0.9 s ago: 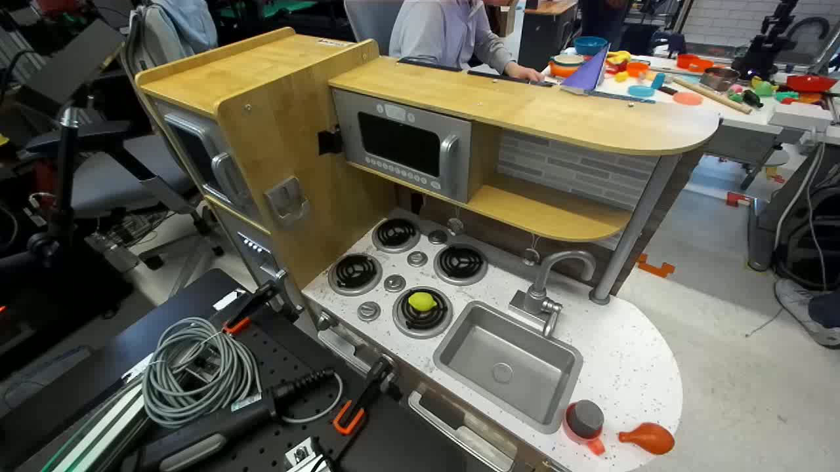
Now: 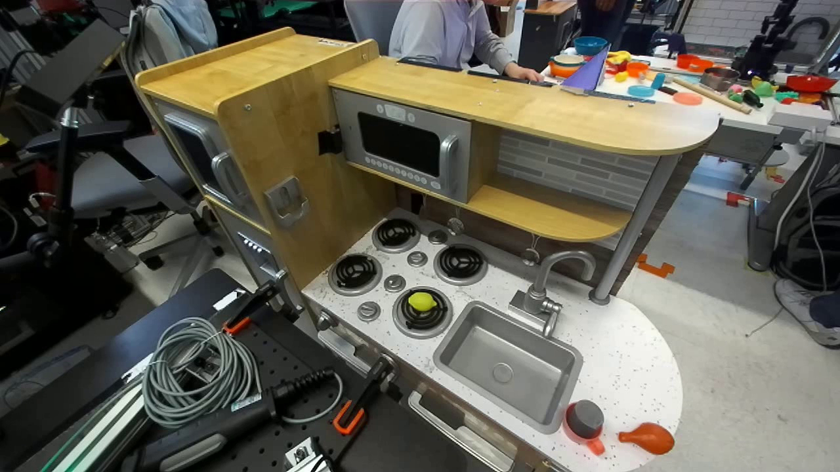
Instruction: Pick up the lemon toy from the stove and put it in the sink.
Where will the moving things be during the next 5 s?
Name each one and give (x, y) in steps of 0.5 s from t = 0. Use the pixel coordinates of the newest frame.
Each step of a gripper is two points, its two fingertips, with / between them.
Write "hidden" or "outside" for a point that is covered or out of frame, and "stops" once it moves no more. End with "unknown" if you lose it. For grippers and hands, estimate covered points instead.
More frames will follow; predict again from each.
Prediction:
gripper: (51, 49)/(21, 29) (51, 49)/(21, 29) (72, 44)/(37, 35) (104, 50)/(62, 49) (289, 186)/(240, 168) (392, 267)/(346, 246) (426, 303)/(386, 283) (446, 325)/(412, 305) (443, 321)/(412, 302) (432, 315)/(401, 295) (428, 315)/(407, 301)

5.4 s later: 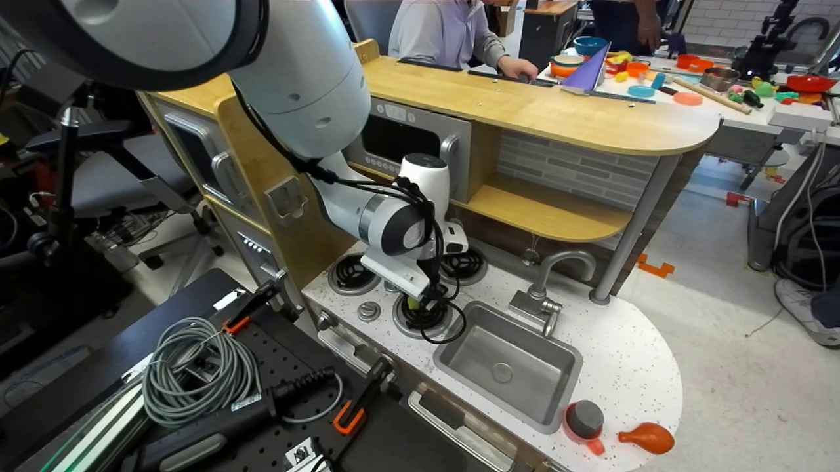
yellow lemon toy: (419, 300) (434, 314) (462, 333) hidden hidden hidden hidden (511, 387) stops
gripper: (423, 313)/(409, 304) (439, 326)/(424, 317) (474, 350)/(458, 338) (510, 379)/(494, 363) (519, 392)/(504, 375) (520, 393)/(505, 378) (517, 399)/(503, 385) (517, 399)/(499, 383) (517, 387)/(482, 360) (504, 385)/(466, 354) (470, 374)/(427, 344)

